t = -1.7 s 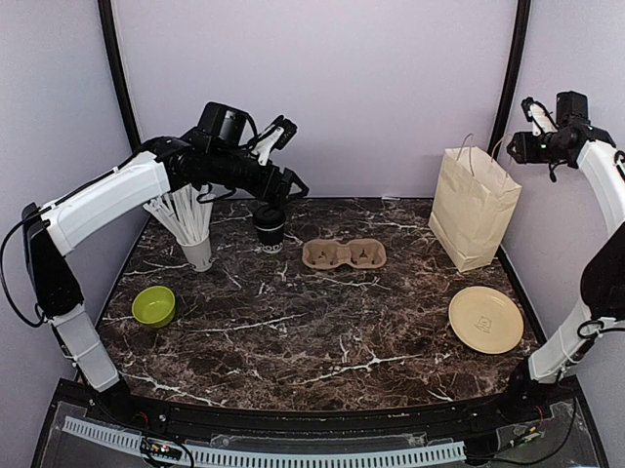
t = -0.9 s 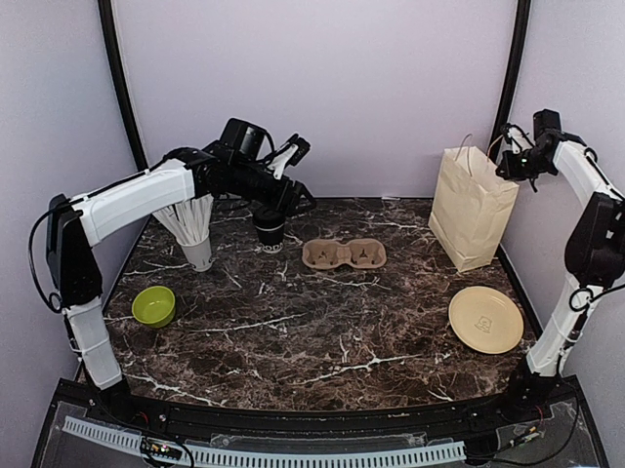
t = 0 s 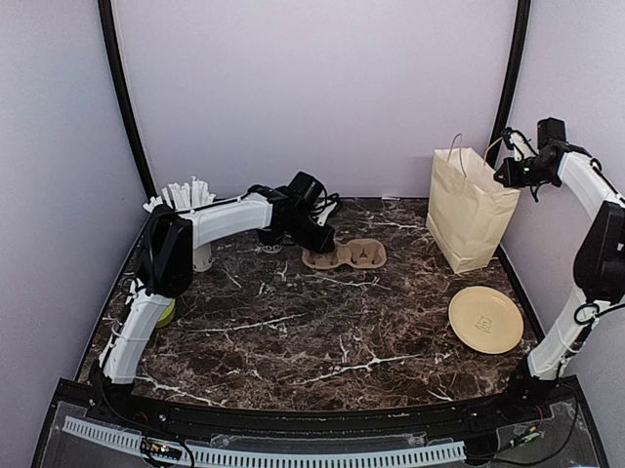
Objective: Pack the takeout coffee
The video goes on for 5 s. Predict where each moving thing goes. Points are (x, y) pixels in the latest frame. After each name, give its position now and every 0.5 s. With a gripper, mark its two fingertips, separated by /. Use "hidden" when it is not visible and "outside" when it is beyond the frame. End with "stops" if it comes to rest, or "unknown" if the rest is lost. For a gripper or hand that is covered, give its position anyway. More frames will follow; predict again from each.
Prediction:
brown cardboard cup carrier: (344, 254) (338, 266) (316, 281) (291, 293) (284, 297) (284, 297) (284, 297) (284, 297) (285, 297) (288, 277) (300, 212)
cream paper bag with handles: (471, 209) (469, 211) (469, 213) (468, 213) (466, 215) (463, 218) (462, 218) (462, 218) (462, 218) (446, 220) (409, 244)
robot's left gripper: (331, 250)/(333, 251) (321, 274)/(324, 275) (290, 296)/(293, 297) (249, 313)/(256, 318) (271, 269)/(281, 284) (277, 282)/(285, 297) (280, 287)/(288, 301) (283, 291)/(289, 303) (284, 294)/(290, 303) (288, 278)/(293, 286) (273, 183)/(278, 193)
robot's right gripper: (495, 177)/(495, 177) (496, 179)/(496, 179) (494, 181)/(495, 181) (493, 182)/(493, 182) (492, 183)/(492, 183) (490, 185)/(490, 185) (489, 186)/(489, 186) (488, 186)/(489, 186) (488, 186)/(488, 186) (475, 185)/(475, 185) (420, 219)/(420, 218)

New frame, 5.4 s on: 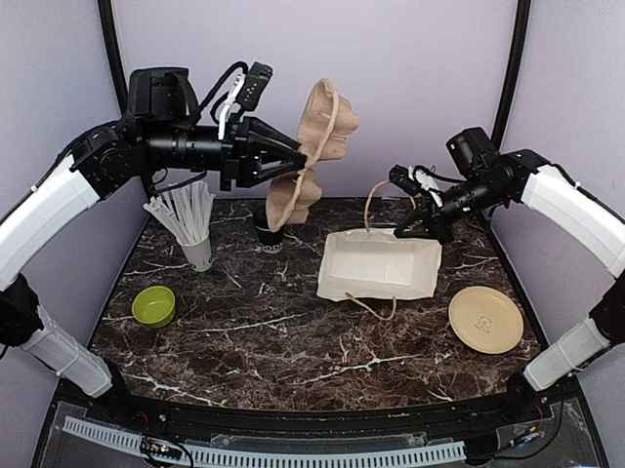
brown cardboard cup carrier: (311, 156) (359, 175) (403, 221) (396, 245) (386, 267) (362, 290) (350, 305) (346, 311) hidden hidden hidden
cream paper bag with handles: (379, 265) (380, 271) (383, 274) (378, 280) (372, 285) (358, 307) (349, 320) (346, 320) (345, 320) (346, 311) (344, 290)
robot's left gripper: (302, 151)/(304, 161) (352, 169)/(353, 183) (394, 219)/(394, 233) (391, 241)/(392, 255) (376, 265)/(378, 278) (353, 296)/(355, 309) (344, 311)/(347, 323) (342, 328)/(345, 339) (336, 332)/(341, 347) (344, 306)/(354, 335) (357, 223)/(370, 262)
robot's right gripper: (397, 234)/(397, 233) (391, 238)/(391, 237) (391, 237)/(391, 236) (390, 236)/(390, 235) (390, 226)/(390, 226) (366, 240)/(367, 236) (394, 189)/(394, 180) (410, 198)/(411, 187) (409, 197)/(410, 187) (410, 205)/(411, 191) (393, 226)/(391, 210)

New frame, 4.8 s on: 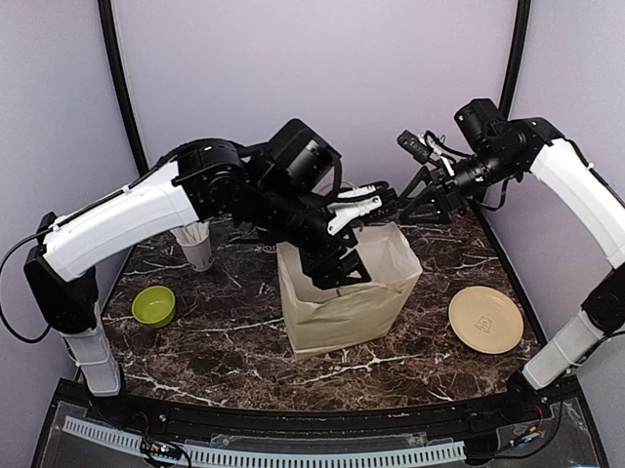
cream paper bag with handles: (346, 292) (341, 288) (341, 287) (347, 282) (376, 259) stops
robot's left gripper: (356, 245)/(368, 283) (341, 197)/(360, 237) (257, 159)/(290, 182) (253, 169)/(287, 191) (262, 175)/(294, 192) (257, 182)/(287, 193) (256, 208)/(284, 218) (259, 207)/(284, 215) (257, 207)/(283, 216) (263, 206)/(289, 215) (262, 206)/(288, 214)
robot's right gripper: (401, 220)/(399, 204) (387, 213)/(386, 199) (350, 214)/(351, 202) (349, 210)/(349, 210) (389, 194)/(389, 193) (406, 190)/(411, 180) (430, 205)/(439, 193) stops

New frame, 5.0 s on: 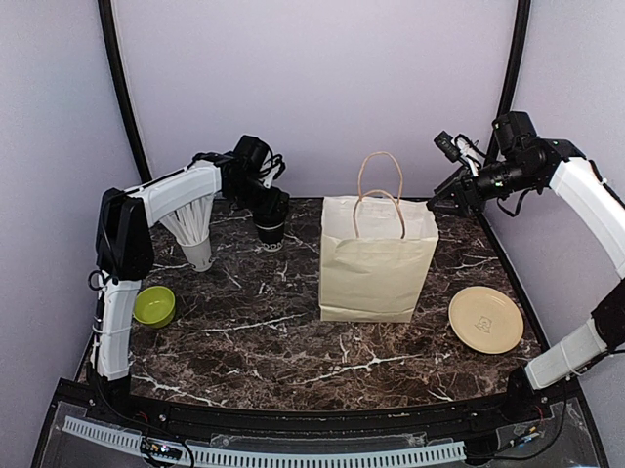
black lidded coffee cup: (270, 226) (270, 226) (271, 226) (272, 226) (276, 231) (280, 281) (324, 334) (352, 345) (357, 344) stops
robot's left gripper: (262, 206)/(288, 214) (255, 207)/(283, 216) (258, 209)/(282, 217) (260, 209)/(284, 216) (265, 208)/(288, 216) (264, 249)/(283, 268) (321, 309)/(327, 342) (357, 312)/(365, 345) (354, 305)/(363, 348) (277, 191)/(308, 223) (267, 185)/(305, 205)
robot's right gripper: (429, 206)/(437, 193) (428, 208)/(436, 196) (427, 213)/(435, 201) (428, 214)/(435, 201) (427, 214)/(435, 202) (429, 217)/(437, 205) (436, 231)/(443, 217) (441, 245)/(444, 229) (440, 251)/(442, 232) (397, 305)/(387, 277) (370, 345)/(355, 311)

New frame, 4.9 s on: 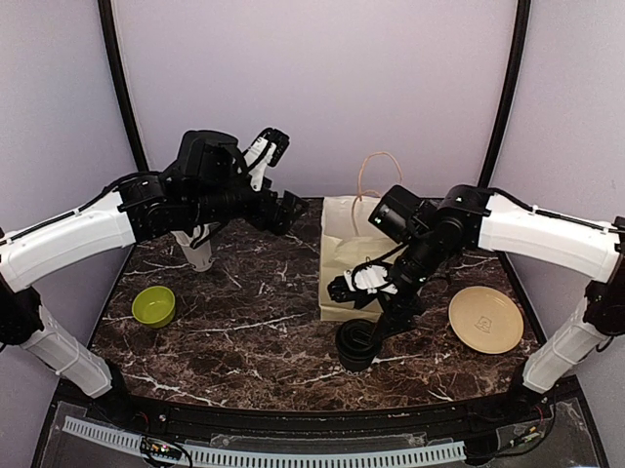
brown cardboard cup carrier: hidden hidden hidden hidden hidden hidden hidden hidden (327, 253) (320, 258) (328, 271)
cream paper bag with handles: (375, 259) (375, 259) (375, 259) (375, 259) (375, 259) (375, 259) (375, 259) (373, 258) (348, 235) (338, 244) (346, 267)
black lidded coffee cup: (357, 345) (357, 345) (357, 345) (357, 345) (358, 345) (372, 341) (414, 330) (440, 285) (440, 230) (425, 204) (382, 264)
robot's left gripper: (269, 184)/(307, 205) (257, 189)/(295, 209) (256, 191)/(293, 211) (256, 191)/(293, 210) (257, 191)/(294, 211) (290, 161)/(325, 182) (360, 170)/(381, 188) (376, 169)/(377, 170) (355, 154)/(356, 155) (355, 174)/(356, 174) (371, 205)/(372, 206)
robot's right gripper: (372, 342)/(358, 308) (365, 350)/(351, 315) (367, 354)/(352, 318) (362, 351)/(349, 319) (364, 356)/(351, 324) (382, 346)/(367, 313) (431, 333)/(422, 301) (450, 287)/(450, 259) (452, 231)/(455, 203) (443, 203)/(446, 172) (400, 274)/(388, 236)

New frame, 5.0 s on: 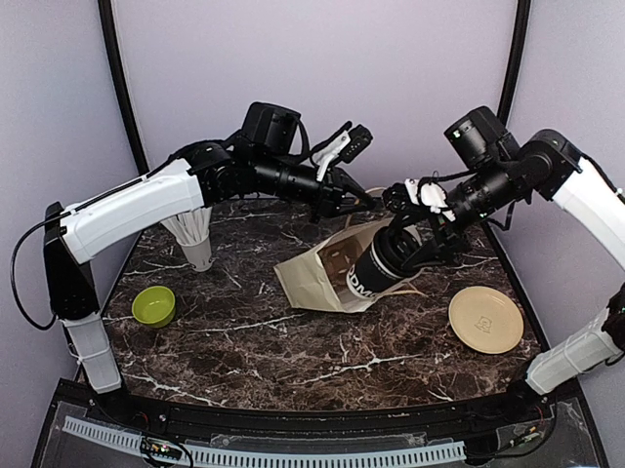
brown cardboard cup carrier: (328, 270) (327, 285) (327, 287) (329, 288) hidden (328, 311) (328, 309) (328, 310) stops
cream paper bag with handles: (346, 266) (346, 282) (346, 281) (351, 286) (347, 283) (349, 316) (350, 312) (351, 314) (352, 319) (353, 324) (353, 326)
black lidded coffee cup: (383, 263) (372, 287) (377, 286) (364, 306) (340, 311) (367, 320) (379, 303) (381, 301) (378, 302) (376, 304) (370, 308)
robot's left gripper: (372, 204)/(372, 204) (359, 205)/(360, 206) (355, 210)/(355, 211) (351, 193)/(352, 194) (353, 190)/(354, 191) (342, 172)/(355, 206) (324, 168)/(340, 204) (299, 179)/(322, 203) (310, 194)/(333, 214) (318, 212)/(339, 232) (323, 221)/(342, 240)
robot's right gripper: (403, 267)/(392, 230) (383, 304)/(370, 265) (390, 293)/(384, 254) (377, 317)/(366, 278) (343, 322)/(329, 281) (379, 330)/(366, 291) (383, 318)/(375, 280) (381, 319)/(374, 281) (389, 330)/(382, 293) (382, 321)/(378, 285) (377, 322)/(373, 287)

